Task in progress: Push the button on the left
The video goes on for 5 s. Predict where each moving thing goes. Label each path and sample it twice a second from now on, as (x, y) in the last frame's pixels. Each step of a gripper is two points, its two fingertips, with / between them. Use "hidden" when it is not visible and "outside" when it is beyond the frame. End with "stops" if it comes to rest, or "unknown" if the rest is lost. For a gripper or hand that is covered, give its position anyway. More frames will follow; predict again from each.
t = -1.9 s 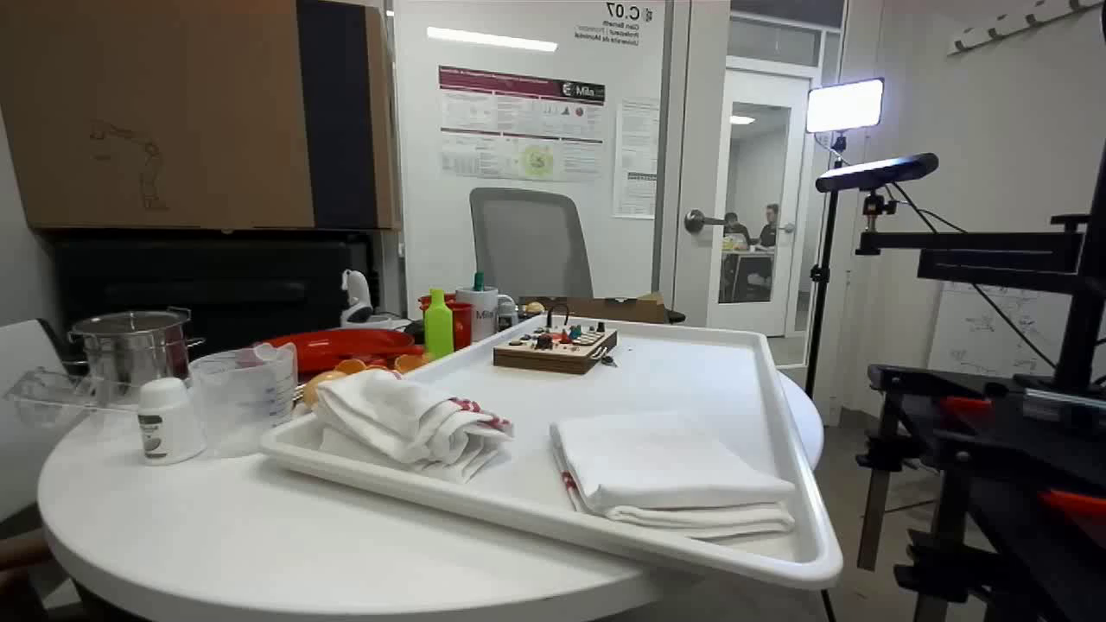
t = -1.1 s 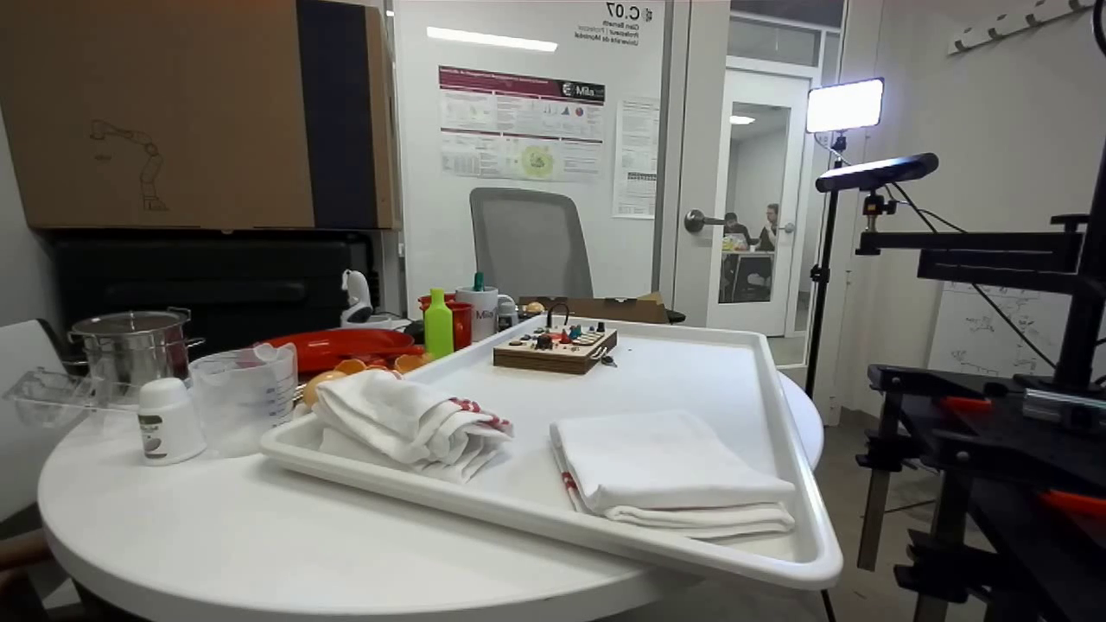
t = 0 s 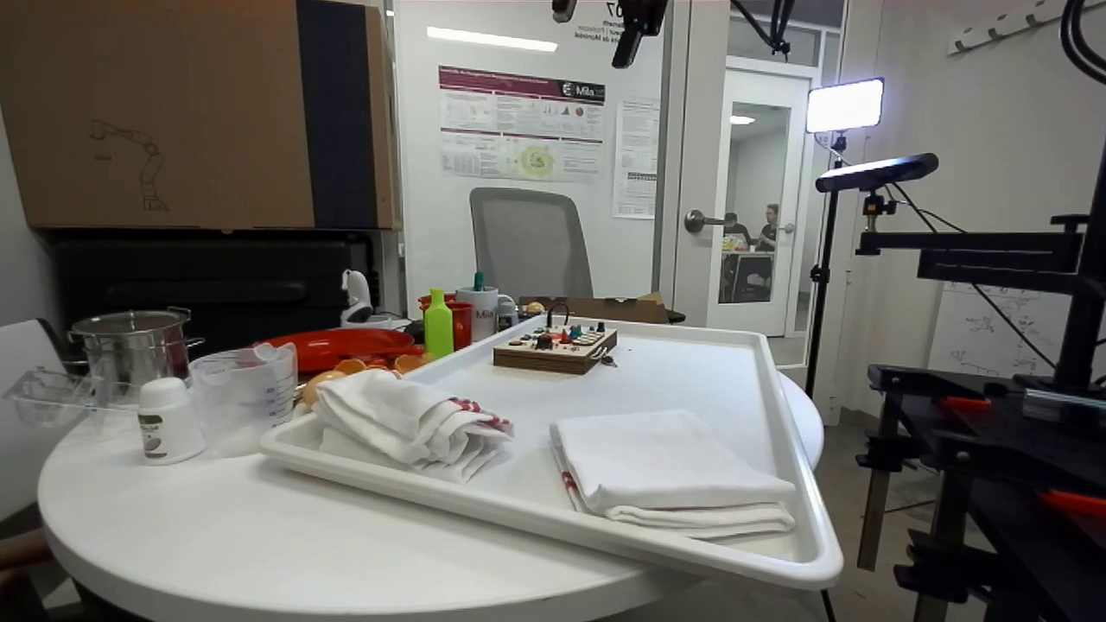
gripper: (616, 67)/(561, 25) (630, 90)/(566, 58) (614, 139)/(537, 126) (594, 168)/(528, 160) (587, 175)/(529, 167) (588, 178)/(530, 169) (581, 205)/(526, 198) (565, 226)/(520, 220) (539, 246)/(522, 243) (527, 260)/(526, 260) (529, 275)/(529, 275)

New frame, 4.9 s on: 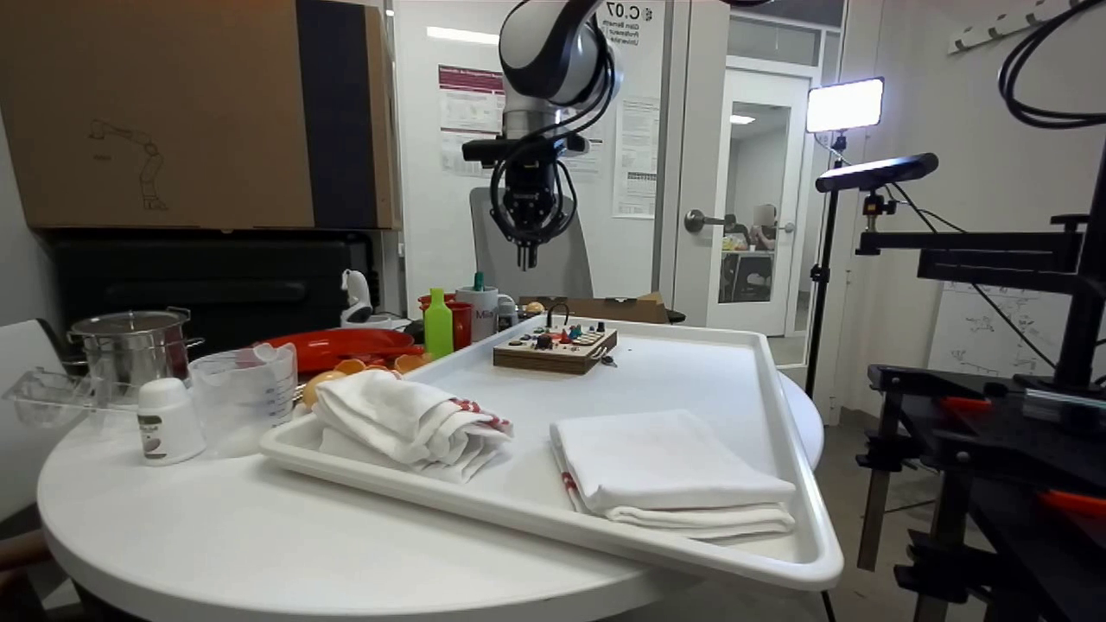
gripper: (528, 272)/(527, 272) (532, 285)/(532, 285) (535, 298)/(534, 298) (530, 312)/(529, 312) (526, 319)/(525, 319) (526, 317)/(526, 317) (528, 322)/(528, 322) (531, 324)/(531, 324) (532, 326)/(532, 326) stops

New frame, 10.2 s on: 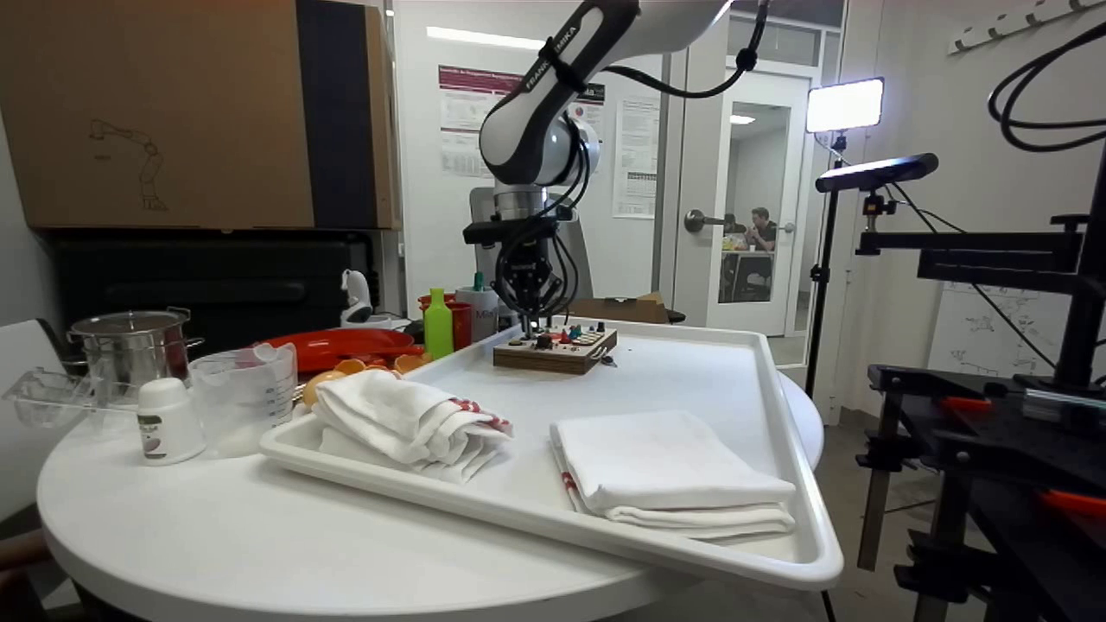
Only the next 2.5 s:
gripper: (533, 335)/(532, 335) (533, 336)/(532, 336) (535, 336)/(535, 336) (537, 335)/(536, 335) (520, 301)/(520, 301) (519, 239)/(503, 236)

